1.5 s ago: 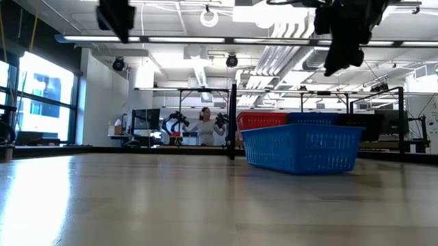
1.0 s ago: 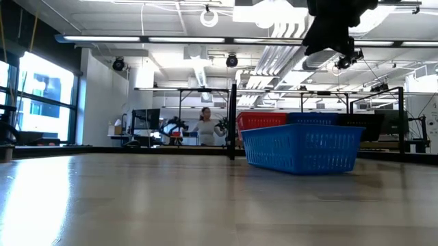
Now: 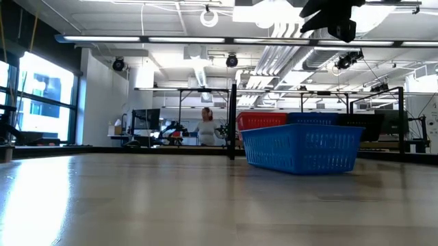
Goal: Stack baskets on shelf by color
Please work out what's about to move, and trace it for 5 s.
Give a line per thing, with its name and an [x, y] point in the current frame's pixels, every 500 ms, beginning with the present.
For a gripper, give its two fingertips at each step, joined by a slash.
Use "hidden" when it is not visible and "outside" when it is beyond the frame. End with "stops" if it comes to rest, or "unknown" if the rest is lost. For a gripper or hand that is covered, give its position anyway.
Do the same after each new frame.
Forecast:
robot's right gripper: [299, 18]/[301, 29] [299, 19]/[301, 29] [299, 18]/[301, 29] [301, 13]/[302, 24] [301, 12]/[301, 23] [301, 11]/[301, 23] [300, 9]/[301, 20] [300, 8]/[301, 20] [297, 3]/[297, 15] outside/[300, 8] outside

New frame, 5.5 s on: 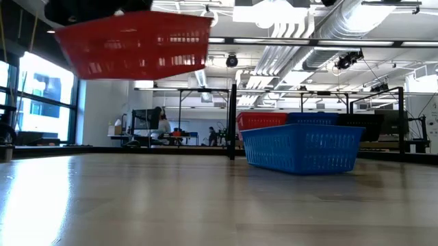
red plastic basket: [137, 46] [173, 44] [171, 38] [174, 51] [181, 59] [196, 59] [211, 59] [225, 69] [241, 85] [243, 74] [244, 49]
robot's left gripper: [100, 55]/[100, 55] [137, 54]/[137, 54] [135, 49]/[135, 49] [138, 47]/[138, 47] [148, 61]/[148, 61] [161, 58]/[161, 58] [173, 66]/[179, 63] [176, 76]/[189, 70] [191, 66]/[200, 61] [198, 39]/[204, 34] [189, 23]/[193, 18]
robot's right gripper: outside outside outside [268, 19]/[247, 16] [265, 37]/[243, 30] [270, 67]/[251, 61] [266, 71]/[266, 71] [273, 77]/[273, 77] [279, 88]/[279, 88] [264, 80]/[264, 80] [249, 47]/[249, 47]

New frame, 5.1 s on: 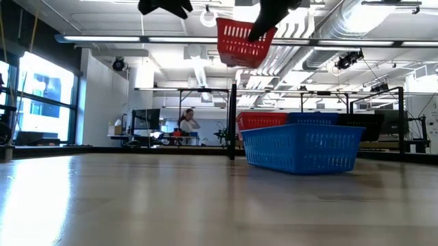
red plastic basket: [245, 42] [267, 36] [298, 41] [279, 56] [262, 85] [261, 103] [261, 106] [261, 112] [261, 118] [261, 124] [261, 124]
robot's left gripper: [187, 20]/[191, 14] [179, 12]/[183, 6] [179, 13]/[183, 8] [178, 17]/[182, 12] [176, 22]/[180, 18] [174, 25]/[179, 21] [174, 25]/[179, 21] [174, 25]/[179, 21] [174, 25]/[179, 21] [174, 25]/[179, 20] [164, 30]/[168, 26]
robot's right gripper: [250, 41]/[250, 41] [272, 36]/[272, 36] [300, 40]/[300, 40] [282, 55]/[282, 55] [269, 86]/[269, 86] [266, 102]/[266, 102] [267, 105]/[267, 105] [266, 105]/[265, 104] [265, 96]/[264, 96] [267, 92]/[267, 93] [296, 74]/[292, 79]

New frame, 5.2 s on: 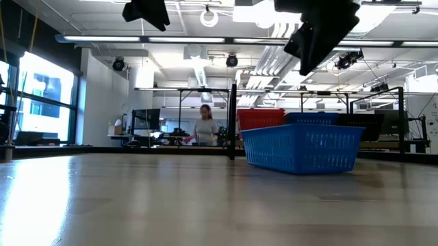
blue plastic basket: [302, 148] [302, 148] [302, 148] [311, 148] [314, 133] [312, 93] [319, 65] [315, 78] [307, 93] [306, 104] [308, 114]
robot's left gripper: [164, 30]/[168, 26] [164, 30]/[167, 26] [164, 30]/[167, 26] [164, 30]/[167, 26] [164, 30]/[167, 26] [164, 30]/[167, 26] [164, 30]/[167, 26] [164, 30]/[168, 26] [165, 30]/[169, 25] [175, 26]/[179, 22] [175, 27]/[179, 22]
robot's right gripper: [309, 68]/[304, 73] [331, 81]/[323, 86] [333, 115]/[324, 117] [340, 145]/[331, 145] [331, 133]/[331, 133] [308, 80]/[308, 80] [321, 55]/[321, 55] [327, 80]/[327, 80] [310, 88]/[310, 88] [311, 104]/[311, 104] [312, 109]/[312, 109]

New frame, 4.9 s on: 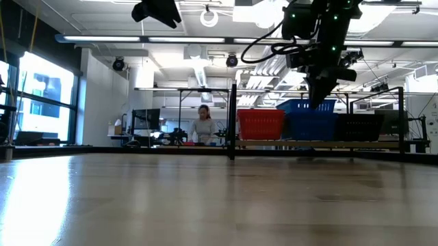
blue plastic basket: [307, 113] [310, 118] [310, 125] stops
robot's left gripper: [175, 27]/[179, 22] [175, 27]/[179, 22] [174, 28]/[178, 24] [172, 17]/[175, 12] [157, 16]/[159, 9] [136, 31]/[136, 24] [125, 48]/[123, 41] [124, 71]/[123, 65] [123, 79]/[122, 73] stops
robot's right gripper: [312, 109]/[312, 109] [314, 109]/[311, 108] [316, 101]/[314, 99] [306, 86]/[306, 86] [260, 15]/[262, 21] [259, 1]/[262, 9] outside/[262, 8] outside/[310, 2] outside/[338, 4] [334, 38]/[332, 45] [339, 61]/[334, 68]

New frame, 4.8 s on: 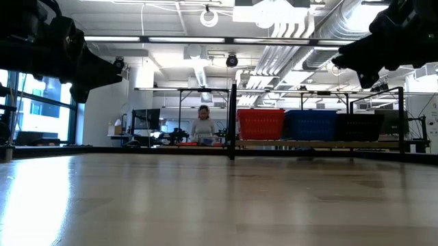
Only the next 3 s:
robot's right gripper: [337, 52]/[333, 60] [341, 81]/[337, 89] [342, 84]/[338, 92] stops

